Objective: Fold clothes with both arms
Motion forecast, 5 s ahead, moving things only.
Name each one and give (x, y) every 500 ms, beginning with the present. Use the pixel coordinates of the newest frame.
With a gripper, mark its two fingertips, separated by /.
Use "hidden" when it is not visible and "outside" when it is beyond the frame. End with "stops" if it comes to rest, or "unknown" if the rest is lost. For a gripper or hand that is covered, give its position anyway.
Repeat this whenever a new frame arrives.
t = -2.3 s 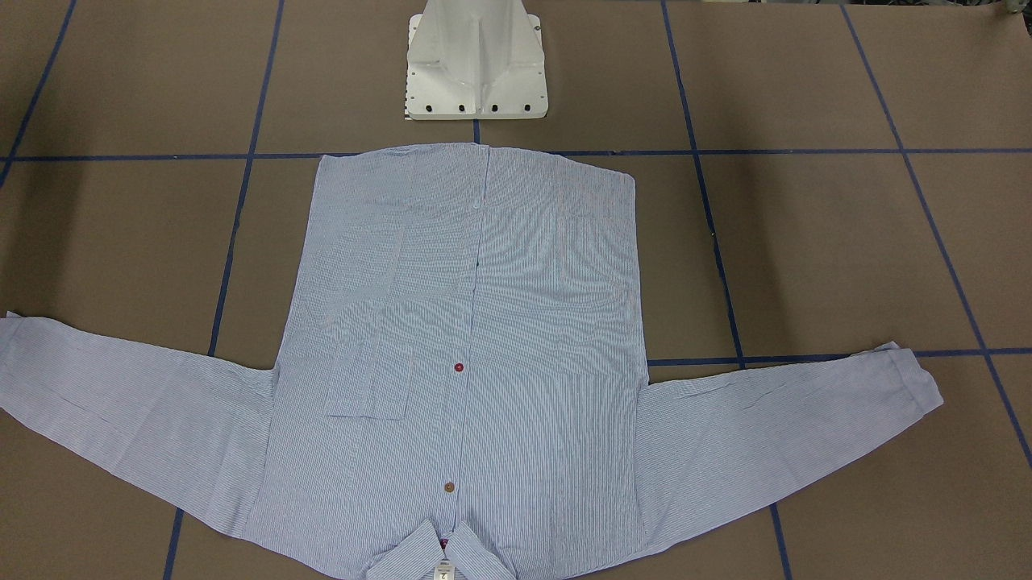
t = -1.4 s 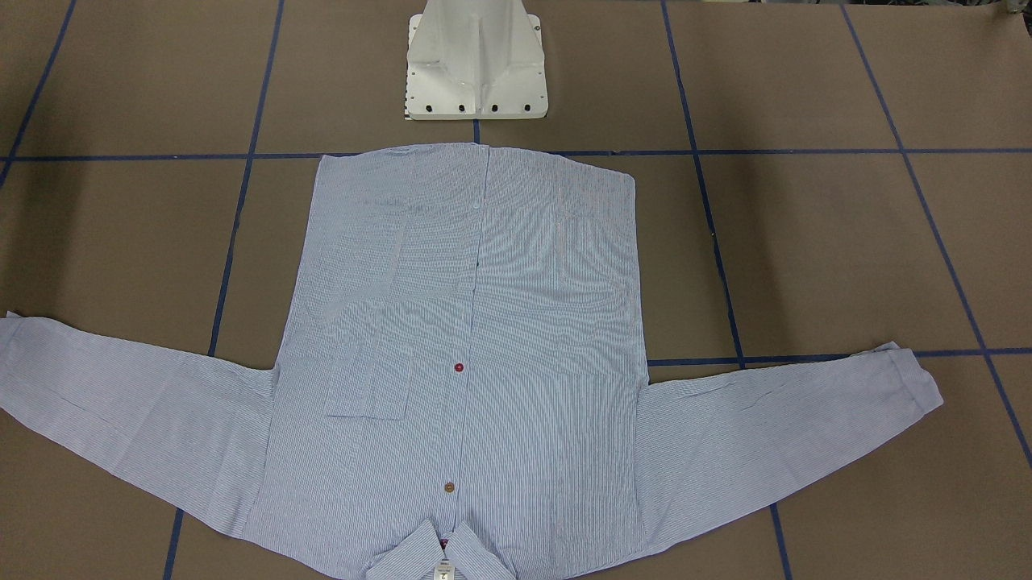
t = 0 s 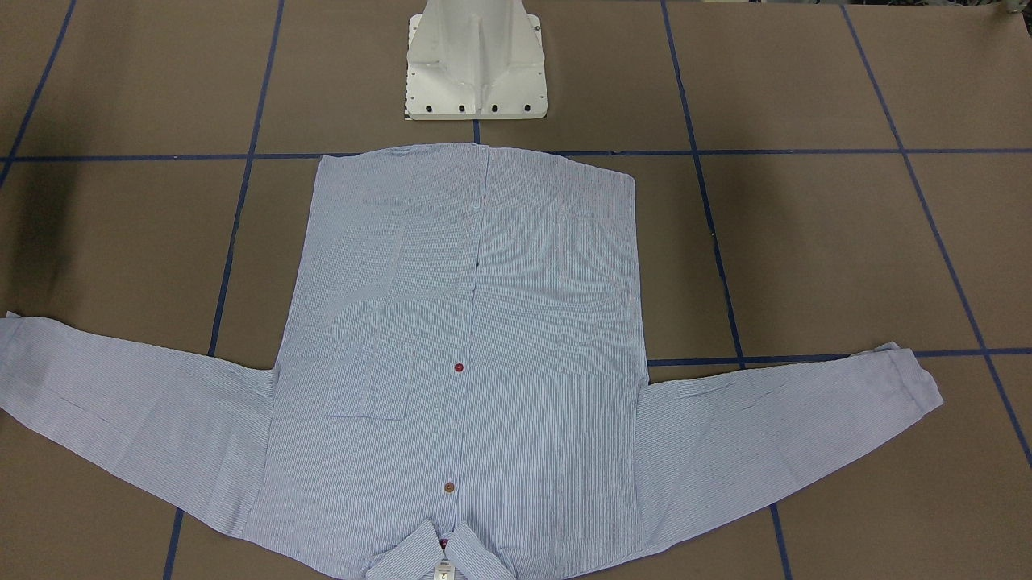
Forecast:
robot's right gripper: outside (28, 310)/outside (29, 324)/outside (27, 328)/outside (15, 321)/outside stops

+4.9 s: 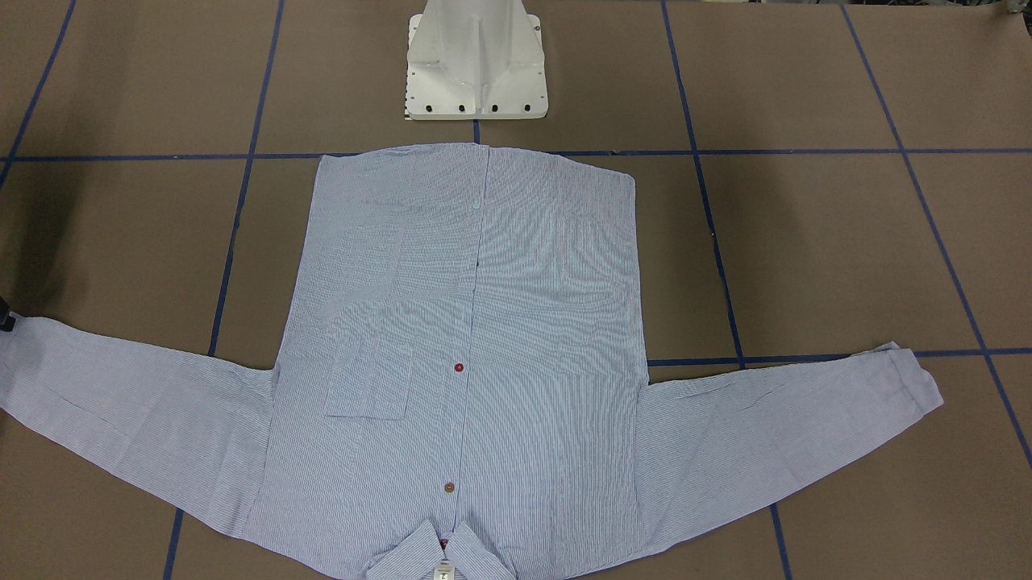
light blue striped shirt: (461, 383) (461, 383) (460, 383) (459, 383) (461, 382) (478, 383) (489, 382) (499, 381) stops
robot's right gripper: (11, 326)/outside (3, 326)/outside outside outside (44, 289)/(44, 289) (218, 301)/(217, 301) (382, 353)/(381, 353) (474, 369)/(474, 369) (516, 382)/(516, 382) (575, 384)/(572, 385) (615, 364)/(567, 386)

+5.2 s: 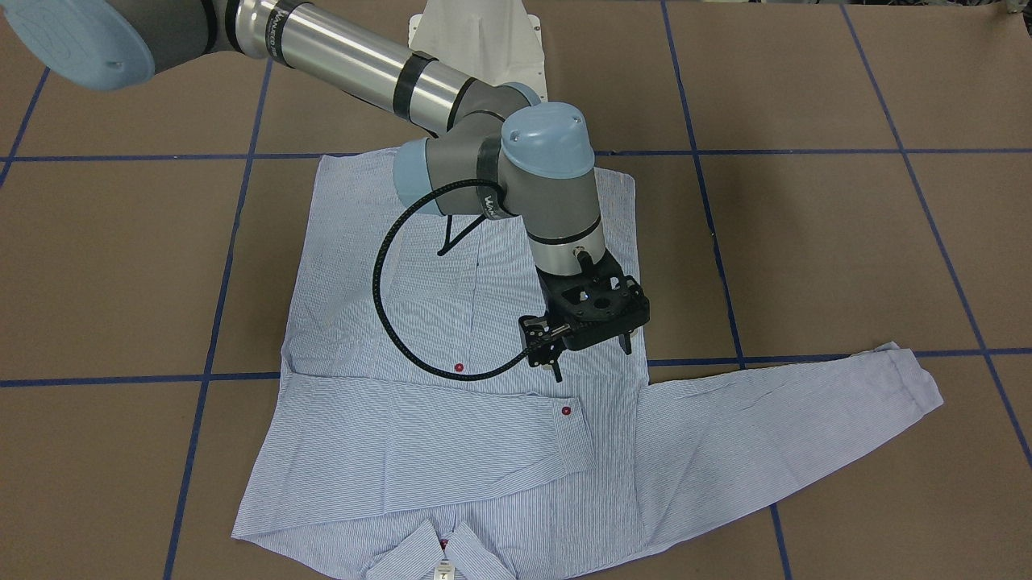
robot's left gripper: outside outside/(1022, 253) outside/(988, 288) (1005, 310)/(959, 320) (1000, 333)/(954, 345) (961, 346)/(916, 358) (937, 351)/(896, 361) (921, 362)/(899, 368) (915, 364)/(906, 367) (904, 365)/(904, 365) (873, 374)/(873, 374)
robot's right gripper: (620, 354)/(560, 378) (572, 336)/(503, 357) (437, 303)/(360, 318) (289, 264)/(206, 282) (198, 239)/(113, 260) (192, 238)/(107, 259) (195, 239)/(110, 260) (196, 239)/(110, 260) (196, 240)/(110, 261) (194, 240)/(108, 261) (185, 243)/(100, 262)

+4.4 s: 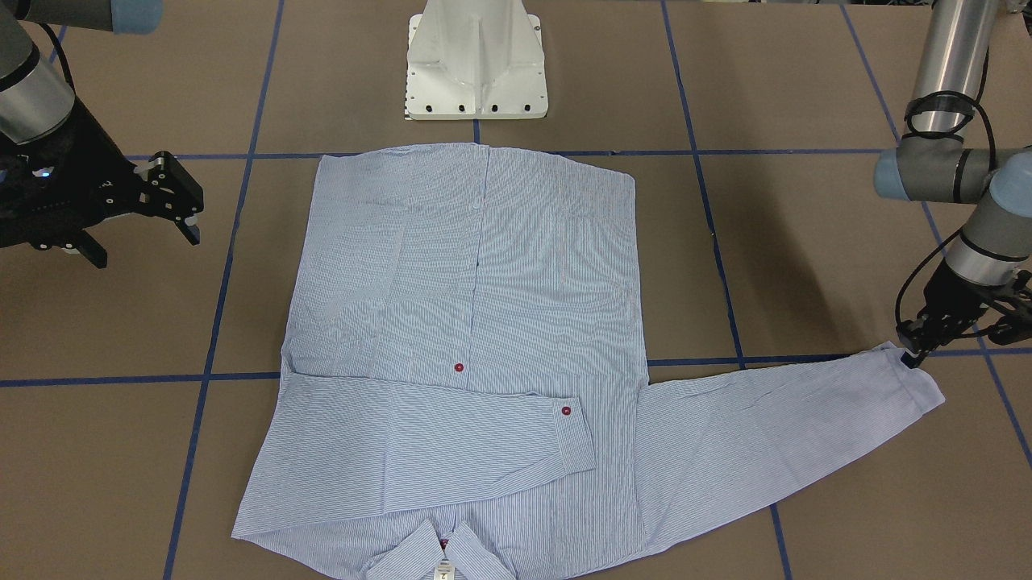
light blue striped shirt: (506, 380) (503, 380) (499, 380) (486, 376) (473, 372) (464, 369) stops
robot's left gripper: (908, 365)/(908, 365) (883, 370)/(882, 370) (826, 382)/(826, 382) (671, 365)/(670, 365) (518, 363)/(518, 363) (462, 356)/(461, 357) (433, 349)/(432, 349) (404, 362)/(404, 362) (386, 349)/(380, 351) (390, 329)/(339, 334) (431, 318)/(370, 322)
robot's right gripper: (195, 240)/(109, 261) (188, 242)/(103, 262) (166, 245)/(83, 260) (136, 246)/(55, 256) (109, 242)/(29, 252) (106, 242)/(25, 252) (104, 244)/(24, 254) (105, 246)/(24, 256) (105, 249)/(24, 258) (108, 250)/(28, 260) (136, 255)/(59, 264)

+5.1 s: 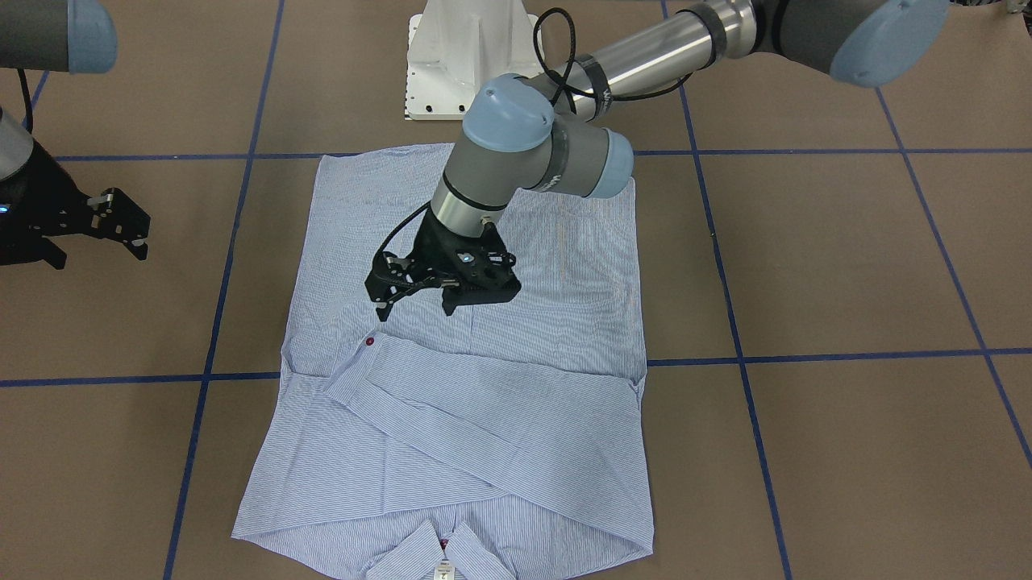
robot's left gripper: (439, 314)/(379, 318) (556, 272)/(495, 269) (617, 233)/(555, 229) (629, 223)/(568, 219) stops
robot's right gripper: (143, 255)/(68, 263) (231, 233)/(170, 240) (290, 196)/(234, 200) (327, 173)/(274, 172) (335, 167)/(285, 164) (340, 169)/(294, 167) (343, 169)/(300, 167) (340, 170)/(304, 168) (336, 171)/(309, 169) (333, 170)/(315, 169) (327, 167)/(326, 167)

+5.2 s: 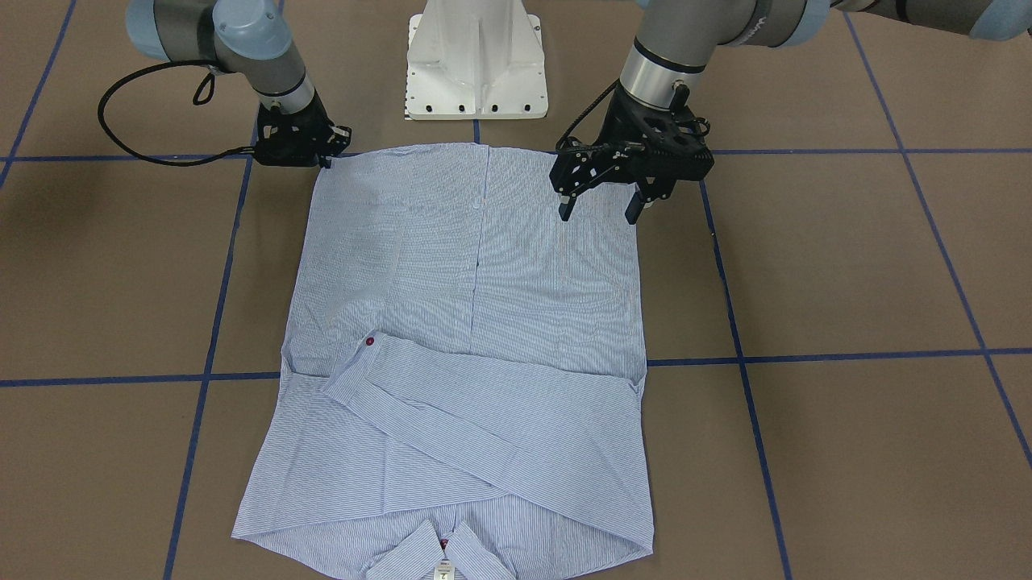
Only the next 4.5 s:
robot's left gripper: (629, 223)/(569, 219) (650, 221)/(593, 221) (645, 200)/(594, 202) (650, 195)/(601, 196) (649, 195)/(603, 197) (644, 196)/(605, 198) (639, 198)/(609, 199) stops

